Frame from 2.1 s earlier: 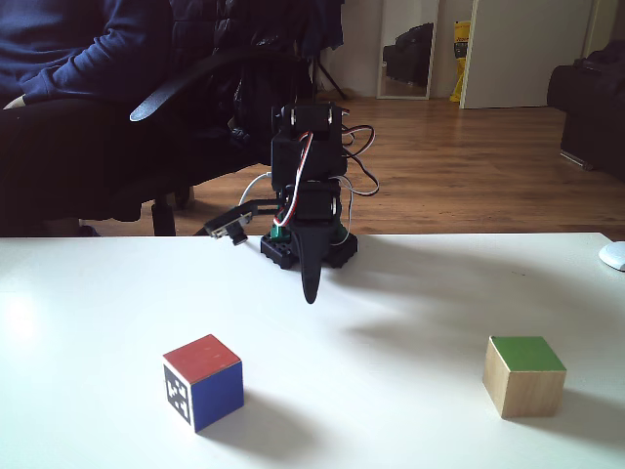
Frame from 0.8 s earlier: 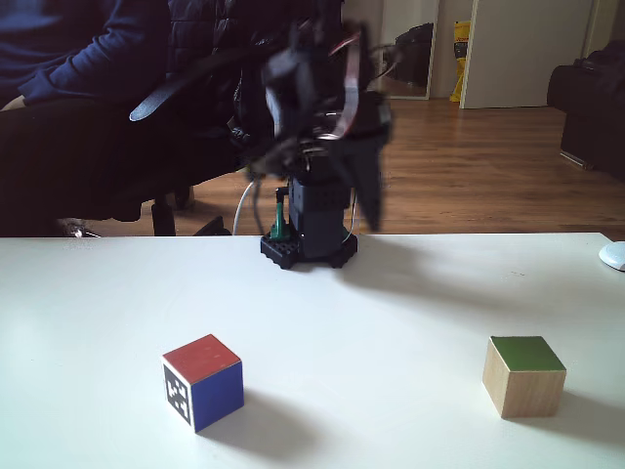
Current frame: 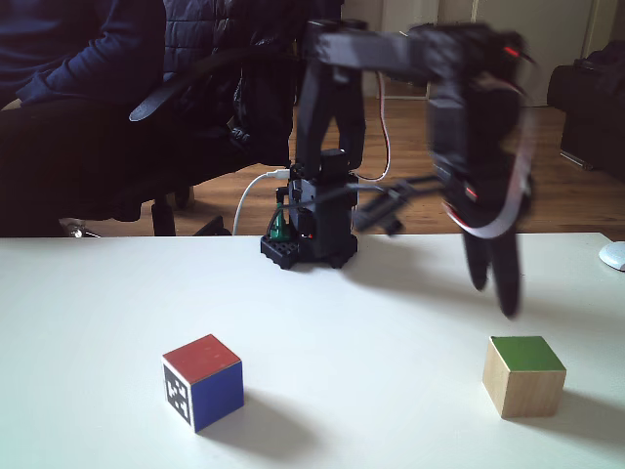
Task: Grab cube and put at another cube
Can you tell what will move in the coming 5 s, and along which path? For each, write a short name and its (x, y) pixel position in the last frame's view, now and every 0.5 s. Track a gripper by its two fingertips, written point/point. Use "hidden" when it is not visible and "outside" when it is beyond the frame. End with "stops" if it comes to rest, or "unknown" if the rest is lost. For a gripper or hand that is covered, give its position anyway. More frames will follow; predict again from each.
wooden cube with green top: (524, 376) (524, 376) (524, 376) (524, 377) (506, 357) (431, 278) (269, 251) (217, 272) (193, 295) (183, 303) (180, 312)
gripper: (490, 286)/(510, 322) (516, 326)/(539, 382) (519, 347)/(542, 410) (518, 365)/(536, 409) (518, 359)/(531, 393) (427, 276)/(425, 299) (277, 257)/(254, 274) (235, 281)/(205, 302) (212, 303)/(178, 327) (204, 307)/(168, 333) (194, 318)/(157, 345)

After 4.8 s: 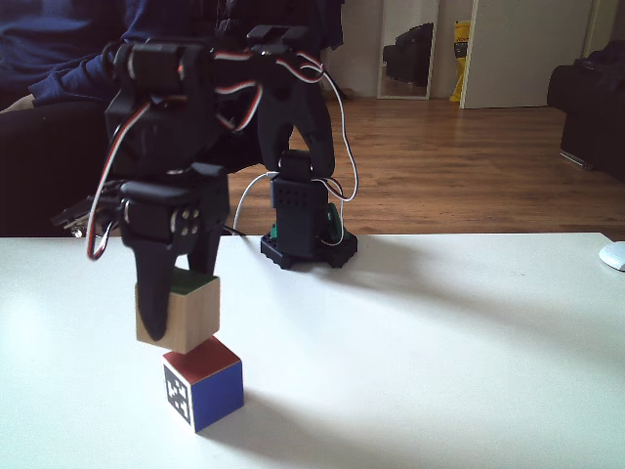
wooden cube with green top: (178, 309) (183, 317) (201, 323) (201, 326) stops
gripper: (199, 313)/(163, 339) (208, 320)/(172, 348) (224, 325)/(190, 354) (225, 329)/(191, 359) (233, 330)/(184, 377) (253, 294)/(205, 339) (350, 234)/(343, 248) (388, 298)/(395, 308) (375, 312)/(377, 310) (363, 299)/(363, 299) (335, 303)/(335, 303)

